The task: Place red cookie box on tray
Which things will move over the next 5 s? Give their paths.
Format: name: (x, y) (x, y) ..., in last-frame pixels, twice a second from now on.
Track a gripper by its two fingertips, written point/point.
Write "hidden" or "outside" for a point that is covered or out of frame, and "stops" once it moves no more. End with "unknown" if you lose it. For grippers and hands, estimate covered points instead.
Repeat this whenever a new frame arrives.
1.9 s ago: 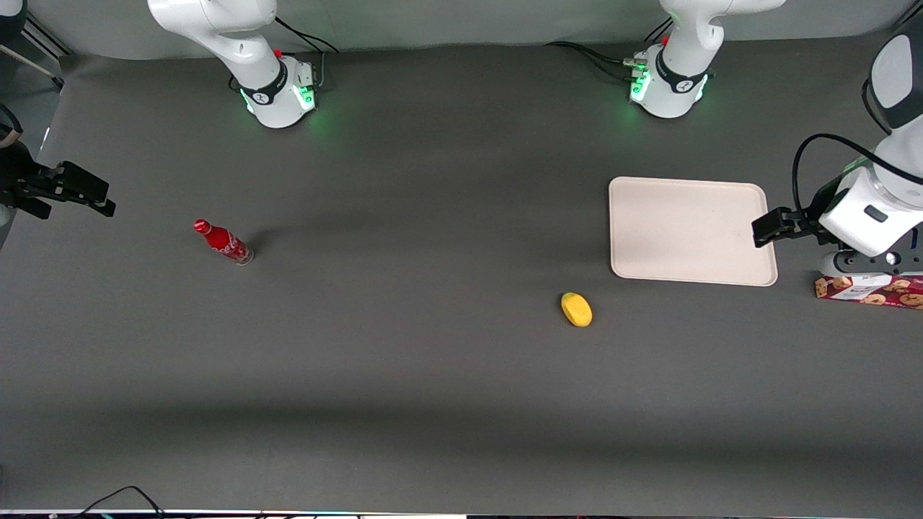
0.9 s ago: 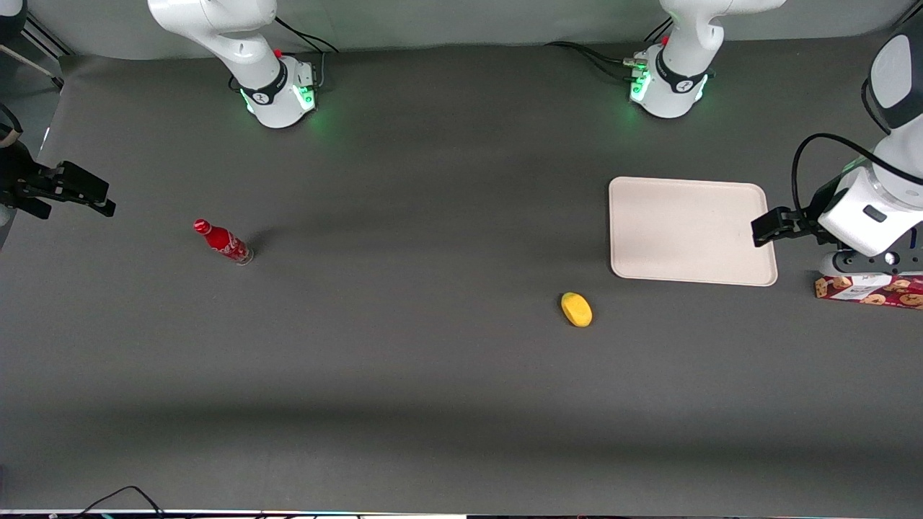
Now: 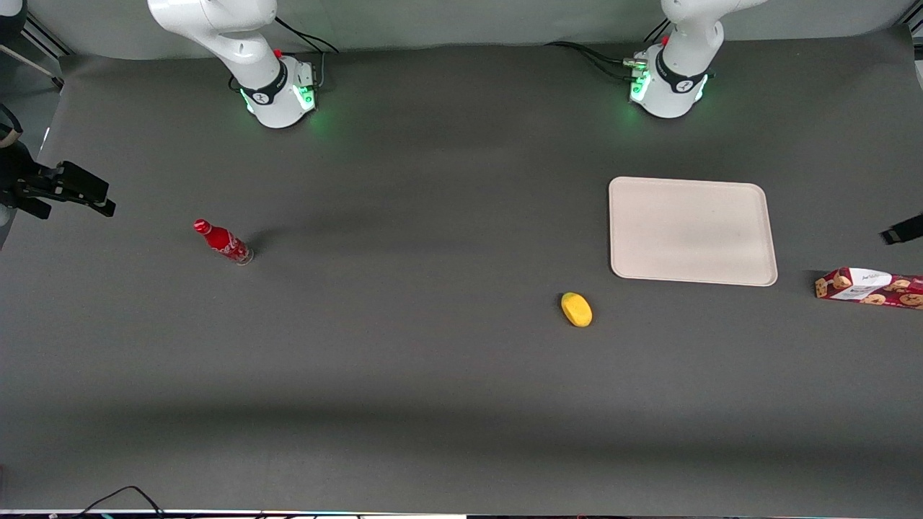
gripper: (888, 238)/outside outside outside outside outside (916, 289)/(905, 250) (906, 293)/(896, 255) (892, 304)/(884, 267) (888, 307)/(882, 271) (887, 303)/(883, 275) (890, 295)/(889, 292)

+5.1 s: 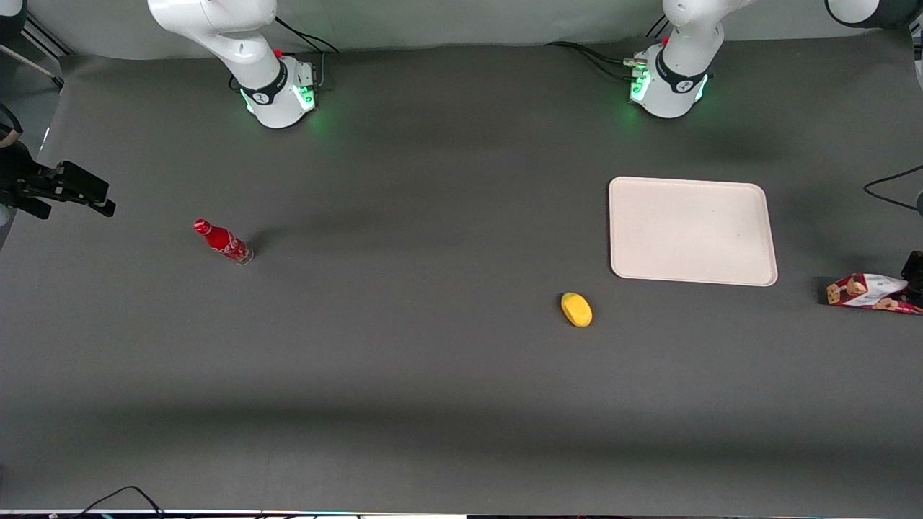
red cookie box: (884, 294) (917, 283) (912, 272) (874, 265) (823, 256) (779, 237) (756, 222) (776, 213) (768, 216) (758, 222) (757, 225)
gripper: (896, 298)/(896, 295) outside outside (869, 283)/(872, 281) (821, 244)/(825, 244) (767, 226)/(771, 227) (746, 222)/(749, 223) (771, 216)/(774, 216) (765, 218)/(768, 218) (754, 220)/(766, 221) (749, 222)/(789, 226)

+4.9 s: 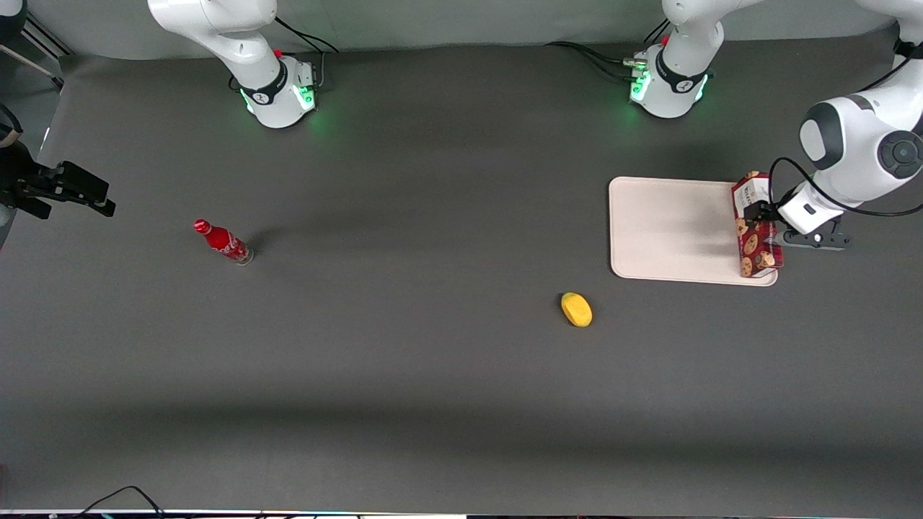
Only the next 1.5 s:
gripper: (748, 222)/(786, 225) (780, 234)/(827, 239) (806, 210)/(866, 214) (783, 196)/(845, 201)

